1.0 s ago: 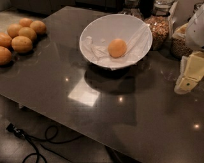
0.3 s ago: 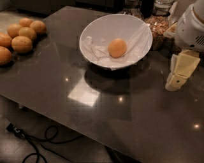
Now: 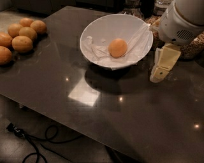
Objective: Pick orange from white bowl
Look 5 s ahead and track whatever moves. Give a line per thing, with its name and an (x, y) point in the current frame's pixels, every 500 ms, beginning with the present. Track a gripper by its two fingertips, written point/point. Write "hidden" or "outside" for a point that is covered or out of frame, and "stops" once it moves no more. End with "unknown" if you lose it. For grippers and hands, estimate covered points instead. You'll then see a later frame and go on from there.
robot gripper: (155, 80)/(150, 28) (138, 71)/(134, 21) (133, 67)/(131, 17) (130, 65)/(132, 17) (122, 59)/(134, 19) (117, 54)/(132, 21) (115, 52)/(130, 22) (115, 51)/(129, 24) (114, 51)/(127, 26) (116, 53)/(127, 29) (115, 54)/(126, 31)

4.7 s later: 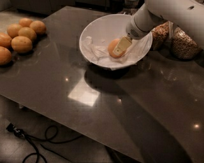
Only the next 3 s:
robot gripper: (116, 54)/(127, 30) (114, 55)/(126, 32) (114, 55)/(124, 33) (113, 57)/(122, 35) (112, 57)/(120, 38) (111, 57)/(119, 41) (110, 59)/(118, 42)

